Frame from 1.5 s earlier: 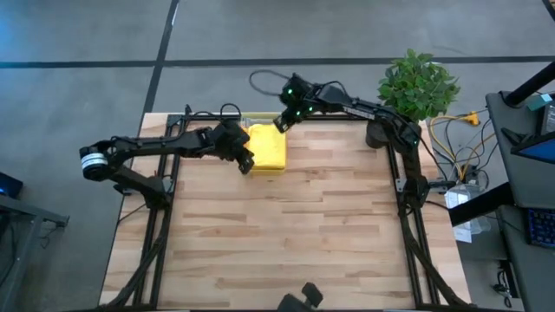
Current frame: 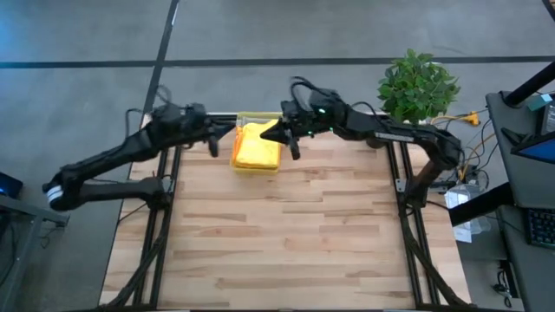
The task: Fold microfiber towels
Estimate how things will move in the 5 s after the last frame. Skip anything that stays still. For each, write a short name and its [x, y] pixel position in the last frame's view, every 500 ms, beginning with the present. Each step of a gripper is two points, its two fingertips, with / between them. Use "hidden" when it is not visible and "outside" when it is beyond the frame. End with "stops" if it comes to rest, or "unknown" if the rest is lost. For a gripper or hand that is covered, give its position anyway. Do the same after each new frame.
robot's left gripper: [237, 124]/[237, 124] [228, 127]/[228, 127] [234, 108]/[234, 108] [205, 108]/[205, 108] [201, 126]/[201, 126] [220, 157]/[220, 157] [196, 151]/[196, 151] [201, 155]/[201, 155] [213, 164]/[213, 164] [219, 173]/[219, 173] [224, 187]/[224, 187]
robot's right gripper: [261, 136]/[261, 136] [277, 143]/[277, 143] [329, 78]/[329, 78] [394, 104]/[394, 104] [403, 126]/[403, 126] [390, 136]/[389, 135] [388, 141]/[388, 140] [377, 148]/[376, 147] [367, 155]/[365, 155] [364, 162]/[362, 161] [350, 178]/[350, 176]

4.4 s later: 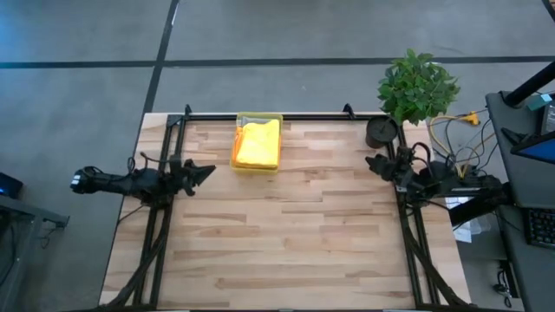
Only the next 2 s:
robot's left gripper: [218, 170]/[218, 170] [223, 186]/[223, 186] [225, 189]/[225, 189] stops
robot's right gripper: [367, 158]/[366, 157] [350, 177]/[350, 176] stops

